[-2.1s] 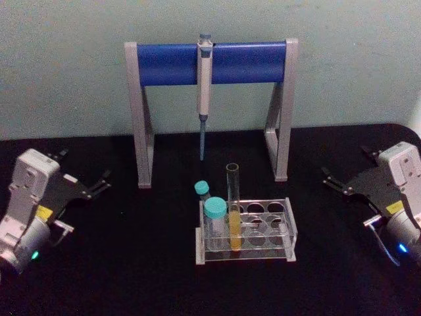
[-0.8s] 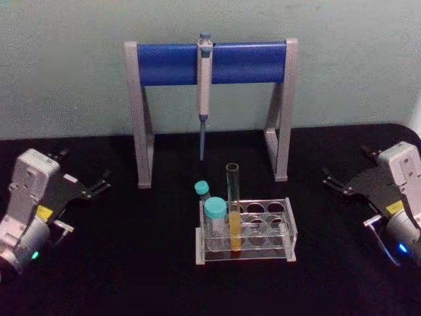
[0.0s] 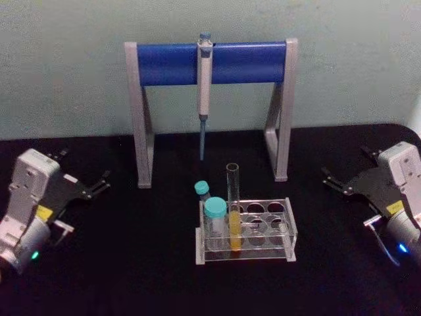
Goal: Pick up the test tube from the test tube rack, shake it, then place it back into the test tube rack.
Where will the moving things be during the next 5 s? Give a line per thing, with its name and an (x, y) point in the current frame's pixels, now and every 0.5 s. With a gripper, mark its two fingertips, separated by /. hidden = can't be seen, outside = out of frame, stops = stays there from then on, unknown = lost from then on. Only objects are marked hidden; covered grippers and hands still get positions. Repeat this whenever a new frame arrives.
robot's right gripper: (326, 169)/(364, 148) (326, 169)/(364, 148) (315, 176)/(352, 154) (289, 201)/(321, 176) (260, 222)/(286, 191) (234, 218)/(258, 186) (220, 208)/(244, 176) (215, 205)/(238, 173) (215, 205)/(238, 173) (217, 201)/(235, 176) (223, 193)/(231, 183)

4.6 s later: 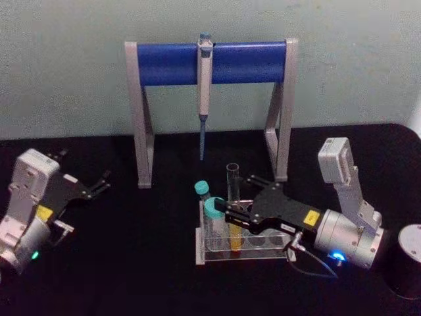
glass test tube with orange liquid: (234, 207) (233, 208) (233, 208) (236, 204) (241, 193) (246, 170) (252, 147) (260, 145) (274, 155) (251, 155) (264, 151)
robot's right gripper: (218, 199)/(235, 177) (225, 192)/(231, 185) (225, 192)/(230, 185) (232, 189)/(237, 181) (236, 176)/(242, 169) (244, 150)/(250, 143) (249, 126)/(256, 119) (260, 121)/(268, 115) (271, 137)/(278, 131) (249, 136)/(255, 129) (256, 123)/(263, 117)

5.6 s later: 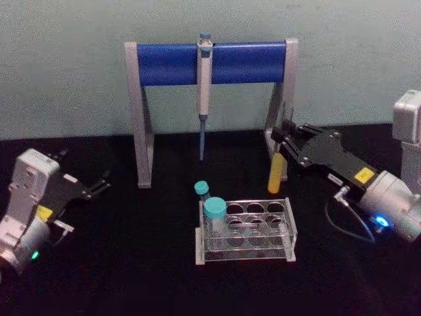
glass test tube with orange liquid: (280, 147) (266, 172) (251, 152) (261, 160) (271, 167) (264, 177) (249, 155) (262, 146) (262, 147) (259, 152) (251, 169)
robot's right gripper: (278, 128)/(286, 123) (261, 154)/(268, 147) (249, 133)/(255, 127) (262, 124)/(269, 118) (282, 133)/(289, 127) (260, 157)/(267, 151) (246, 136)/(253, 130) (260, 127)/(267, 122) (260, 128)/(267, 122) (258, 131)/(264, 125) (246, 150)/(252, 143)

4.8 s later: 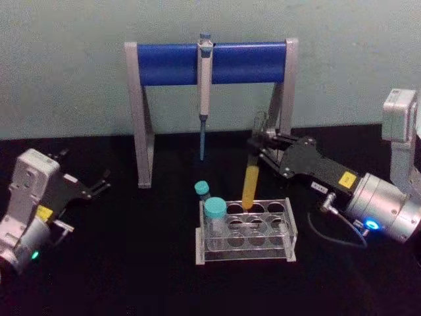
glass test tube with orange liquid: (254, 160) (246, 182) (245, 183) (242, 187) (240, 195) (237, 200) (236, 206) stops
robot's right gripper: (251, 141)/(257, 134) (243, 163)/(249, 156) (243, 164)/(249, 157) (238, 168)/(244, 161) (235, 177)/(240, 170) (232, 182)/(238, 175) (232, 188)/(237, 182) (231, 190)/(237, 184) (227, 193)/(238, 180) (221, 199)/(244, 175) (221, 199)/(245, 172)

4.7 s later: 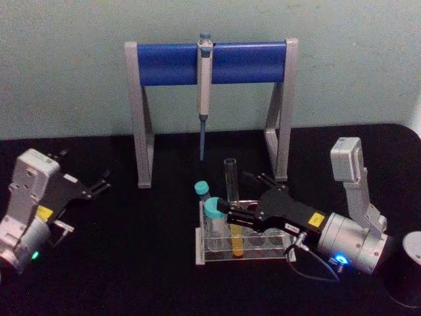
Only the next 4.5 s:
robot's right gripper: (221, 200)/(245, 174) (224, 184)/(250, 157) (268, 137)/(305, 114) (315, 162)/(357, 152) (312, 195)/(351, 187) (306, 205)/(343, 195) stops

